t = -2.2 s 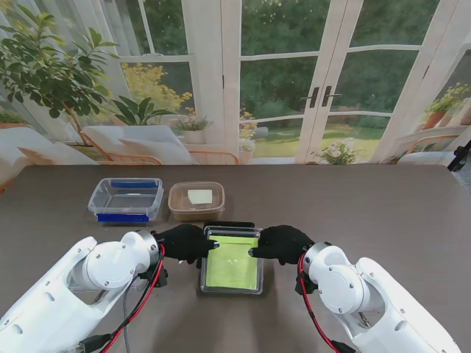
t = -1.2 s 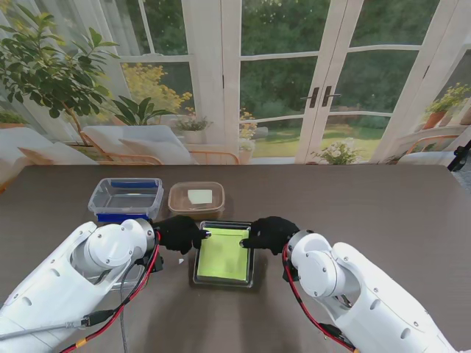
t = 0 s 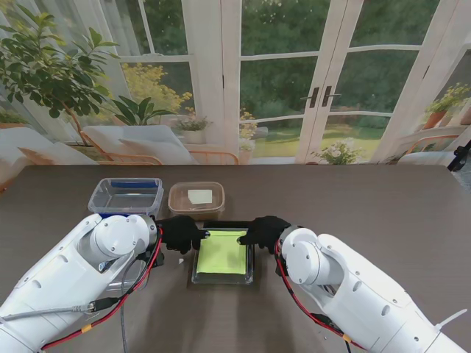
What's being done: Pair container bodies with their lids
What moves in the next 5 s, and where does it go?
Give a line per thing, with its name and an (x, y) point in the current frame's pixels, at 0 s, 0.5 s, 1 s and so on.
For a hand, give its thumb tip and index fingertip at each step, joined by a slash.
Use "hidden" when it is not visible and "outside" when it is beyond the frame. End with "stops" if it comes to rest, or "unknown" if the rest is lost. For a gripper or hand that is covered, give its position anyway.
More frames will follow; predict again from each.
clear lid with green label: (223, 255) (222, 252) (222, 249) (224, 247) stops
left hand: (208, 235)/(201, 233) (207, 230)/(199, 230) (207, 226)/(199, 229) (209, 225)/(200, 229) (210, 225)/(201, 229) (210, 226)/(201, 231) (209, 228)/(201, 232) (208, 227)/(200, 232) (207, 225)/(198, 231) (201, 229)/(192, 235) (198, 231)/(188, 238)
right hand: (238, 240)/(249, 232) (238, 238)/(248, 229) (238, 233)/(249, 225) (239, 231)/(250, 224) (241, 230)/(251, 223) (243, 230)/(253, 223) (245, 232)/(255, 225) stops

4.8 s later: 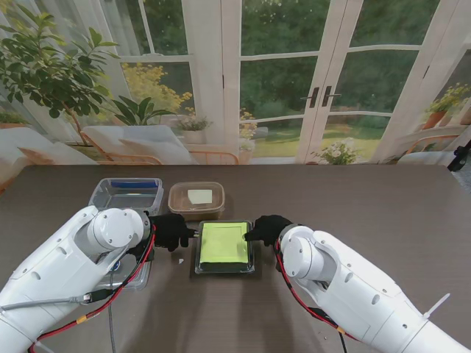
left hand: (197, 234)/(187, 240) (200, 227)/(190, 234) (205, 221)/(195, 229) (211, 216)/(201, 224) (213, 215)/(203, 225) (214, 215)/(204, 225) (213, 215)/(204, 225) (219, 212)/(211, 223) (221, 213)/(213, 224) (218, 212)/(210, 222) (216, 211)/(208, 221)
right hand: (244, 237)/(255, 229) (246, 229)/(256, 222) (243, 224)/(251, 217) (236, 225)/(244, 219) (235, 225)/(243, 219) stops

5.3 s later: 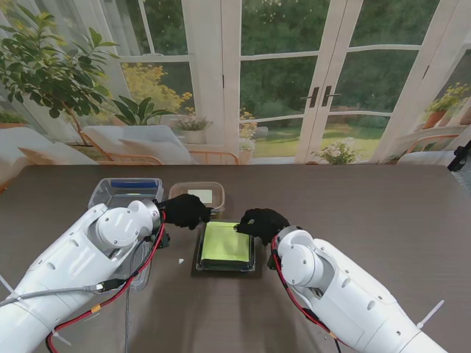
clear lid with green label: (226, 245) (226, 245) (227, 245) (233, 243) (241, 240) (245, 238) (250, 234) (255, 230) (259, 227) (264, 226) (268, 226)
black plastic tray: (226, 246) (226, 246) (227, 246) (233, 245) (241, 241) (245, 239) (250, 235) (255, 231) (259, 228) (264, 227) (268, 228)
left hand: (214, 211)/(207, 221) (207, 230)/(198, 238) (202, 246)/(192, 252) (213, 245)/(204, 252) (220, 242)/(211, 248) (225, 238)/(216, 244) (231, 232)/(221, 238) (235, 230)/(226, 235) (235, 230)/(225, 236) (228, 232)/(218, 238) (222, 234)/(211, 240)
right hand: (235, 228)/(242, 222) (244, 227)/(251, 220) (252, 226)/(259, 219) (255, 225)/(262, 219) (258, 229)/(265, 222) (259, 232)/(267, 225) (263, 230)/(272, 223) (266, 227)/(276, 219) (269, 225)/(279, 216) (274, 225)/(284, 214) (278, 227)/(288, 213)

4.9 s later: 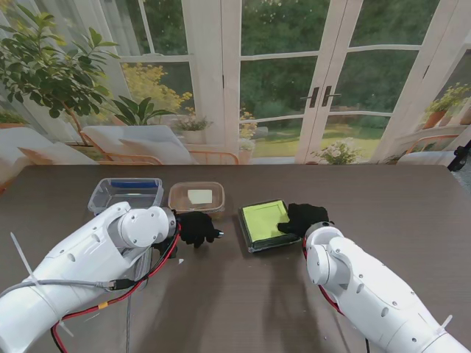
clear lid with green label: (269, 225) (268, 227) (269, 227) (269, 227) (269, 227) (269, 227) (269, 226) (270, 221) (272, 213) (273, 210) (273, 209)
black plastic tray: (269, 227) (268, 228) (269, 229) (269, 229) (269, 229) (269, 229) (269, 227) (270, 222) (272, 215) (273, 211) (273, 211)
left hand: (222, 234)/(212, 239) (218, 238)/(207, 243) (215, 242)/(203, 247) (211, 243)/(200, 248) (206, 244)/(195, 248) (202, 247)/(190, 251) (199, 250)/(187, 254) (198, 251)/(187, 255) (198, 251)/(186, 255) (197, 250)/(185, 254) (197, 246)/(187, 246)
right hand: (278, 227)/(288, 213) (283, 229)/(288, 212) (287, 228)/(290, 207) (282, 227)/(286, 206) (270, 243)/(270, 220) (263, 255)/(258, 224) (260, 246)/(255, 216) (263, 238)/(256, 208) (267, 229)/(259, 198) (267, 220)/(261, 190) (260, 219)/(259, 195)

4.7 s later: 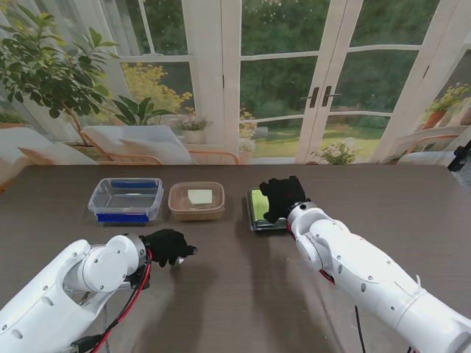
left hand: (197, 250)/(185, 254) (197, 243)/(188, 240) (197, 237)/(191, 235) (196, 239)/(192, 232) (184, 239)/(181, 225) (157, 230)/(155, 212) (136, 221)/(135, 200) (136, 216)/(140, 195) (135, 215)/(141, 193) (135, 216)/(142, 197) (135, 217)/(140, 205)
right hand: (265, 217)/(261, 188) (257, 220)/(258, 201) (255, 227)/(256, 210) (258, 233)/(260, 219) (261, 237)/(261, 224) (259, 239)/(258, 228) (258, 241)/(256, 230) (257, 241)/(256, 230) (254, 242)/(254, 232) (253, 243)/(253, 234) (254, 244)/(253, 236)

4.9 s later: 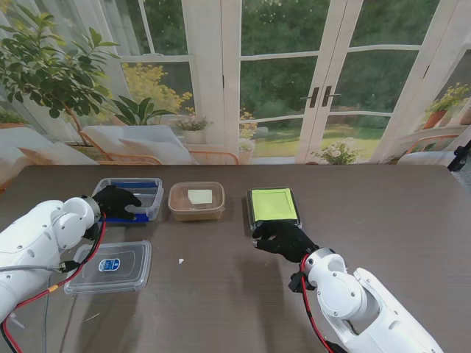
clear container with blue clips: (127, 201) (127, 200) (123, 199) (119, 198) (118, 199) (136, 204) (155, 217) (169, 235) (183, 246) (187, 252) (188, 255)
left hand: (135, 217)/(141, 204) (134, 217)/(137, 207) (134, 215)/(137, 204) (133, 215)/(136, 202) (132, 217)/(136, 204) (149, 223)/(153, 210) (168, 237)/(172, 224) (183, 257)/(186, 243) (197, 267)/(200, 254) (199, 272)/(203, 259) (200, 277)/(205, 263)

